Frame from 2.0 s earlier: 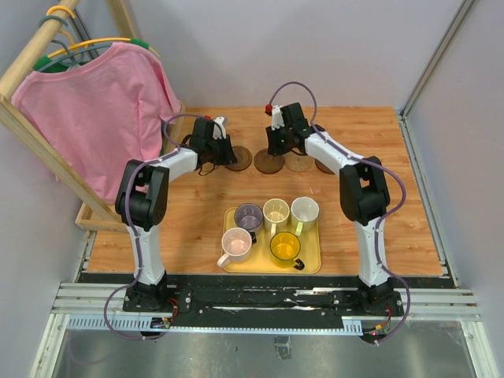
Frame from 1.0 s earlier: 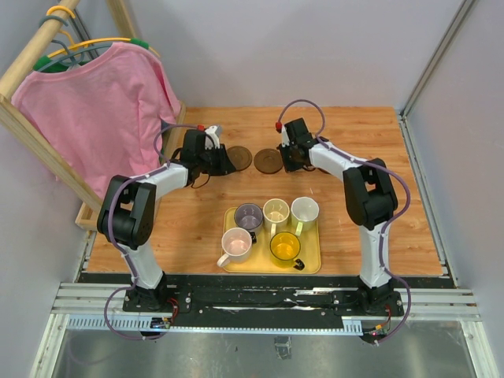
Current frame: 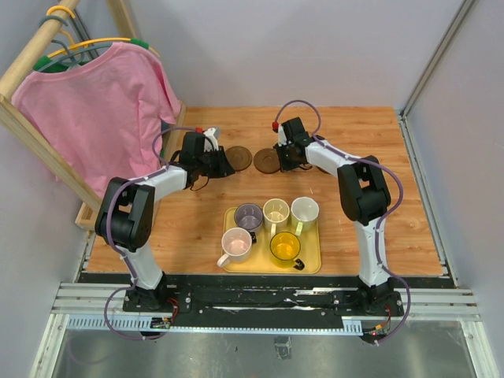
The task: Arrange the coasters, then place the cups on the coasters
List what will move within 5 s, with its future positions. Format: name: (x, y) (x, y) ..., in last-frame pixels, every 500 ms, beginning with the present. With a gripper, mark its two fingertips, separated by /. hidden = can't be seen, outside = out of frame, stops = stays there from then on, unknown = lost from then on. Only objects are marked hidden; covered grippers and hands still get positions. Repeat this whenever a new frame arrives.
robot's left gripper: (231, 171)/(234, 171) (231, 169)/(234, 169) (228, 163)/(231, 163) (210, 150)/(215, 149) (190, 152)/(211, 151) (178, 160)/(203, 159) (183, 175)/(208, 175) (195, 186)/(218, 189) (197, 191)/(220, 194) stops
robot's right gripper: (281, 171)/(281, 171) (281, 171)/(281, 170) (287, 155)/(287, 155) (326, 148)/(327, 148) (342, 146)/(358, 148) (340, 151)/(367, 153) (335, 170)/(362, 171) (308, 204)/(335, 201) (293, 219)/(321, 216) (291, 221)/(319, 219) (303, 226)/(327, 226)

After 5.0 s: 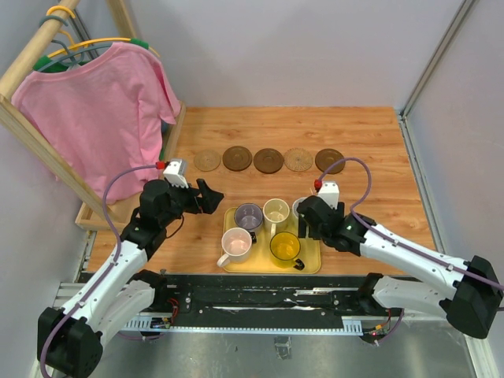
pale green mug: (304, 214) (304, 214) (304, 214) (304, 214) (304, 214) (304, 214) (304, 214) (304, 214) (303, 214) (311, 201) (332, 170)
robot's right gripper: (303, 226)/(327, 226) (310, 231)/(331, 230) (307, 236)/(324, 232) (304, 234)/(317, 230) (303, 233)/(316, 230) (303, 235)/(315, 232) (304, 236)/(314, 233) (306, 236)/(314, 233) (307, 235)/(311, 233) (311, 226)/(315, 224) (335, 191)/(339, 191)

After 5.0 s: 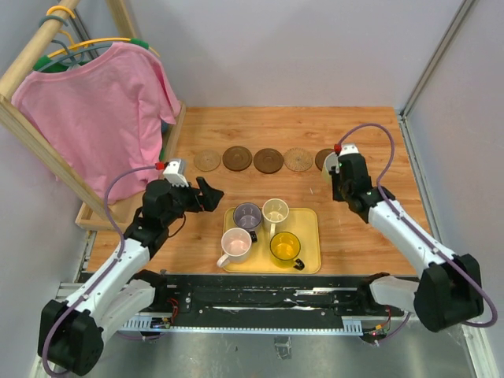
pale green mug: (333, 169) (339, 146) (335, 140) (335, 144) (334, 148) stops
robot's left gripper: (201, 190)/(222, 192) (202, 185)/(224, 184) (204, 181)/(226, 180) (205, 181)/(227, 180) (205, 181)/(227, 180) (205, 181)/(227, 180) (205, 181)/(227, 180) (205, 181)/(227, 180) (210, 181)/(231, 183) (215, 186)/(235, 189) (215, 192)/(235, 195)
robot's right gripper: (336, 189)/(340, 188) (337, 160)/(341, 160) (335, 157)/(339, 157) (336, 163)/(339, 163) (334, 164)/(338, 164) (334, 166)/(338, 166) (331, 165)/(342, 164) (329, 163)/(347, 162) (324, 173)/(352, 172) (286, 205)/(312, 198) (273, 221)/(298, 211)

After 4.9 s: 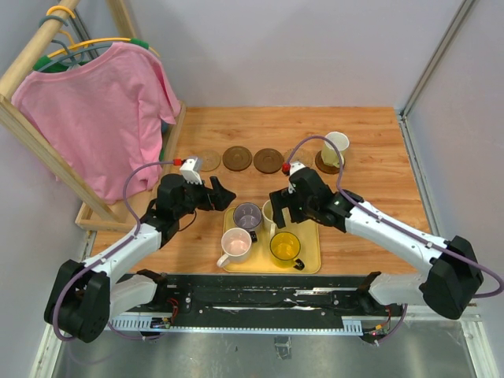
cream mug: (275, 216) (275, 216) (277, 216) (280, 216) (281, 216) (282, 216) (282, 215) (283, 213) (294, 188) (303, 164) (300, 153)
robot's right gripper: (274, 219)/(299, 209) (268, 228)/(291, 217) (271, 230)/(295, 219) (282, 231)/(306, 221) (281, 232)/(296, 225) (282, 230)/(293, 226) (288, 227)/(290, 226) (289, 227)/(292, 226) (297, 207)/(300, 205) (307, 178)/(309, 177) (302, 164)/(305, 163)

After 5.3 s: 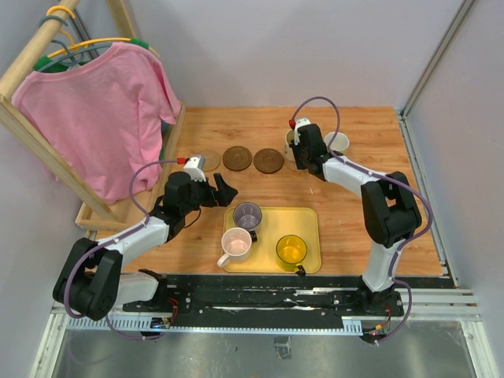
robot's left gripper: (216, 189)/(237, 191) (217, 190)/(237, 191) (217, 190)/(238, 192) (217, 190)/(238, 192) (218, 191)/(238, 192) (218, 191)/(238, 192) (217, 189)/(238, 193) (229, 207)/(249, 213) (229, 211)/(250, 217) (235, 214)/(247, 217) (247, 207)/(253, 210)
robot's right gripper: (299, 159)/(302, 158) (299, 161)/(302, 160) (302, 163)/(305, 162) (302, 164)/(305, 164) (298, 164)/(309, 161) (298, 160)/(314, 157) (301, 166)/(323, 161) (306, 187)/(328, 182) (298, 205)/(315, 198) (294, 210)/(310, 203) (290, 213)/(306, 206)

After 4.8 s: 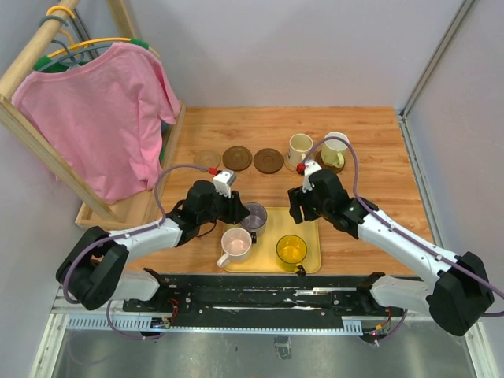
purple mug with black handle: (253, 219) (257, 218) (261, 214) (262, 214) (262, 214) (263, 214) (263, 214) (269, 214) (264, 211) (269, 178) (276, 158)
robot's left gripper: (243, 209)/(250, 212) (254, 201)/(259, 204) (261, 188)/(271, 194) (248, 189)/(267, 201) (247, 213)/(266, 226) (249, 219)/(268, 232) (249, 222)/(264, 233) (255, 221)/(261, 225) (254, 222)/(257, 224) (257, 198)/(260, 199) (262, 164)/(265, 165)
robot's right gripper: (291, 212)/(307, 205) (284, 215)/(301, 207) (283, 215)/(300, 207) (287, 211)/(305, 203) (293, 205)/(313, 198) (295, 205)/(314, 198) (294, 206)/(313, 199) (291, 207)/(311, 200) (291, 208)/(310, 201) (294, 206)/(314, 199) (320, 191)/(343, 189)

